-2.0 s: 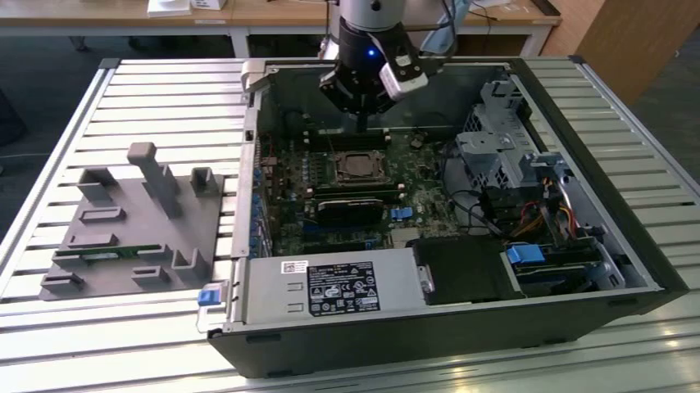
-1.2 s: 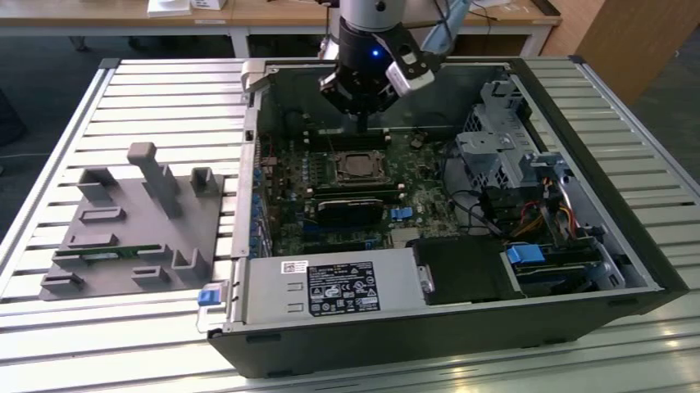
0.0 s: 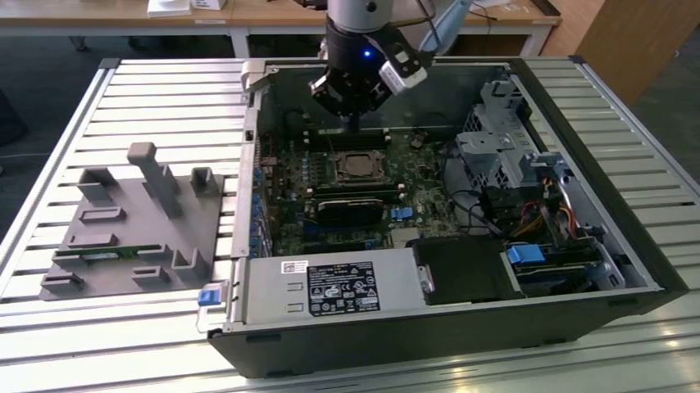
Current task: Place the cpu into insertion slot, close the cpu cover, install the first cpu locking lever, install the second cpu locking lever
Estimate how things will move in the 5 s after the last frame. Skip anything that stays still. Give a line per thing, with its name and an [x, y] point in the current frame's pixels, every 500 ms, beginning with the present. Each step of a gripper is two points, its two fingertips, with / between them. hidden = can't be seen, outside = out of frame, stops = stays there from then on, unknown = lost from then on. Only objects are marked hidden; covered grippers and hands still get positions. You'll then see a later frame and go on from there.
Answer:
gripper: [351, 137]/[351, 137] [344, 138]/[343, 138] [338, 140]/[338, 140] [334, 141]/[334, 141] [327, 142]/[326, 142] stops

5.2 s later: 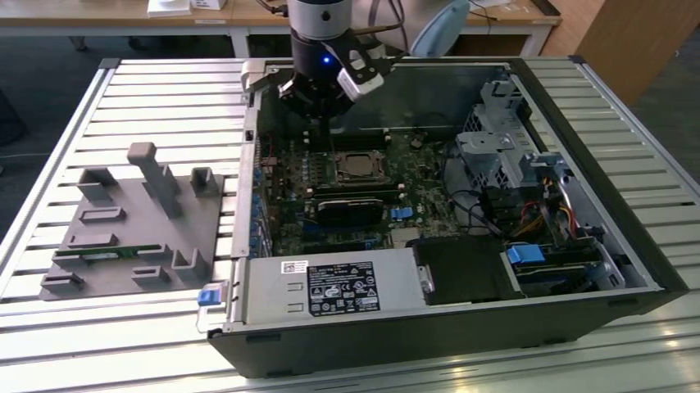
metal cpu locking lever: [332, 143] [334, 143] [336, 142] [337, 142] [340, 142] [343, 143] [347, 144] stops
gripper: [324, 139]/[324, 139] [328, 139]/[327, 139] [331, 139]/[331, 139] [334, 139]/[333, 139] [338, 139]/[338, 139] [343, 140]/[343, 140] [345, 141]/[345, 141] [348, 141]/[347, 141] [349, 142]/[349, 142] stops

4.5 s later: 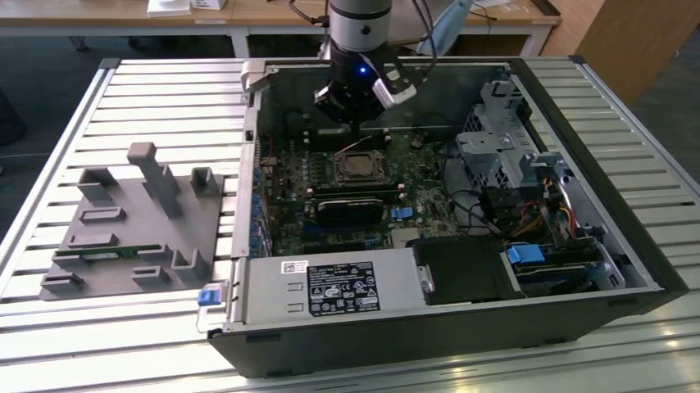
gripper: [352, 142]/[352, 142] [354, 141]/[353, 141] [355, 142]/[355, 142] [357, 143]/[356, 143] [358, 143]/[358, 143] [361, 144]/[360, 144] [362, 146]/[362, 146] [363, 148]/[363, 148] stops

